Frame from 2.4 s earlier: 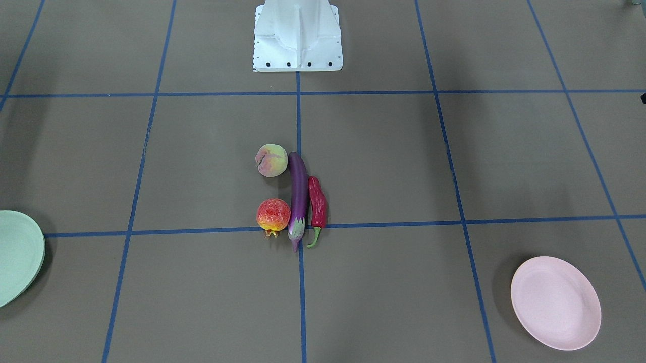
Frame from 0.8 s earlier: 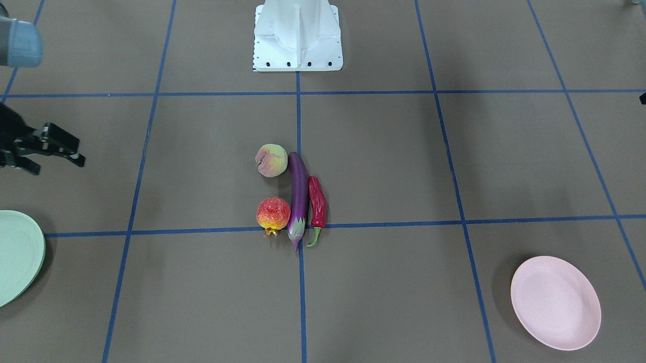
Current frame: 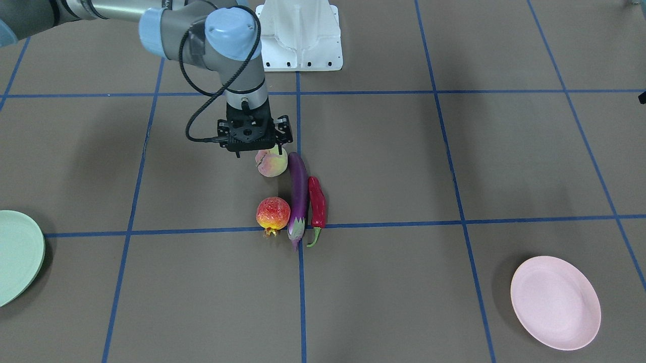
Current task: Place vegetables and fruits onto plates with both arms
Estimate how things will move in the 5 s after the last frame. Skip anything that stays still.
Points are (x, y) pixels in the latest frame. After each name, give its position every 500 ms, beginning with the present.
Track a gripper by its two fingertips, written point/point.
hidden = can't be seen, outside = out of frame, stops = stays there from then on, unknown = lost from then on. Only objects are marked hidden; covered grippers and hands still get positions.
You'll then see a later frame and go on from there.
pale green-pink peach: (272, 160) (272, 160) (272, 160) (268, 162) (254, 168) hidden hidden hidden hidden hidden (2, 243)
robot's right gripper: (280, 152)/(242, 155) (290, 154)/(255, 156) (291, 158)/(256, 160) (285, 159)/(259, 160) (280, 157)/(251, 159) (209, 187)/(174, 193) (64, 233)/(26, 247) outside outside (16, 244)/outside (160, 219)/(118, 222)

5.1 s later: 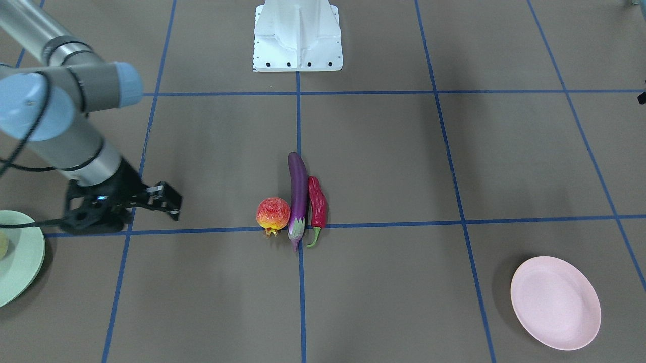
red pomegranate: (274, 215) (274, 215) (274, 215) (270, 215) (258, 216) (247, 216) (162, 229) (29, 250) hidden hidden hidden
robot's right gripper: (178, 216)/(137, 218) (283, 193)/(243, 193) (297, 199)/(258, 200) (291, 207)/(253, 209) (291, 210)/(256, 213) (285, 210)/(255, 212) (196, 217)/(163, 223) (51, 236)/(12, 248) outside outside outside

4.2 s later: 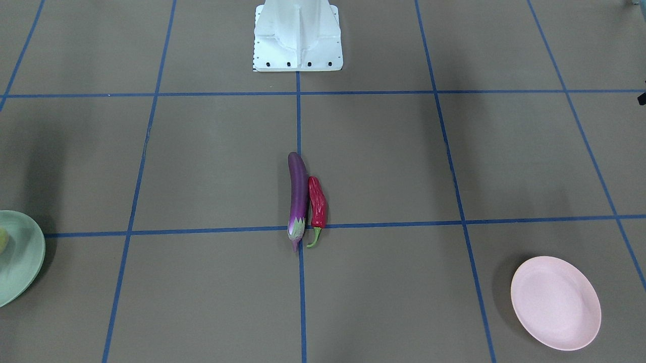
robot's left gripper: outside/(639, 104) outside/(639, 105) outside/(645, 116) outside/(645, 135) (581, 172)/(542, 162) (459, 200)/(422, 199) (368, 210)/(332, 212) (349, 210)/(313, 213) (341, 209)/(308, 213) (340, 209)/(309, 213) (333, 209)/(313, 211)

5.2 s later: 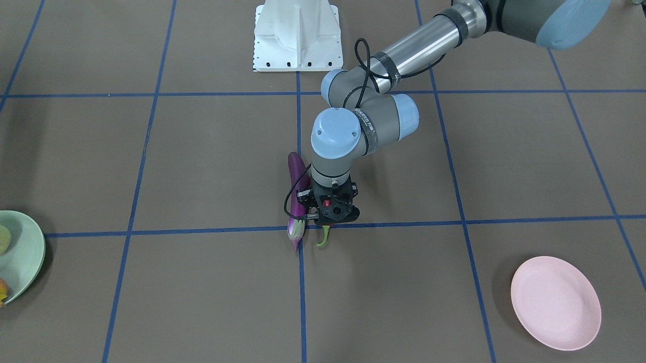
red chili pepper: (326, 207) (368, 238) (422, 266) (498, 286) (575, 307) stops
purple eggplant: (298, 199) (298, 199) (298, 199) (298, 199) (298, 199) (298, 199) (298, 199) (300, 201) (308, 210) (316, 219) (387, 250)
robot's left gripper: (328, 210)/(317, 211) (347, 229)/(335, 230) (446, 282)/(431, 279) (556, 313)/(540, 306) (599, 317)/(570, 307) (553, 304)/(506, 298) (392, 242)/(353, 241) (326, 203)/(290, 206) (311, 195)/(284, 197) (309, 203)/(294, 204) (384, 248)/(367, 246)

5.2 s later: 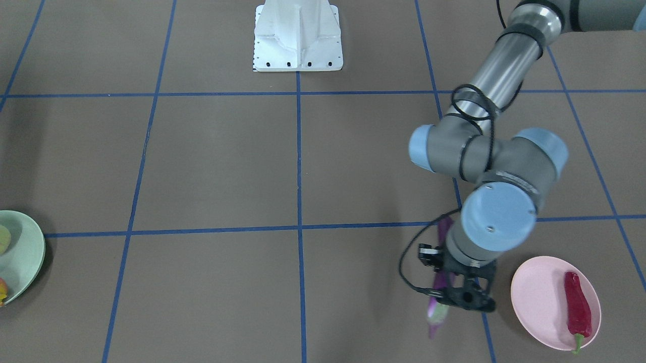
purple eggplant: (442, 272) (530, 295) (562, 302) (565, 302) stops
robot's left gripper: (453, 272)/(434, 268) (560, 299)/(542, 295) (580, 306)/(553, 301) (602, 298)/(555, 289) outside/(631, 237) outside outside outside stops

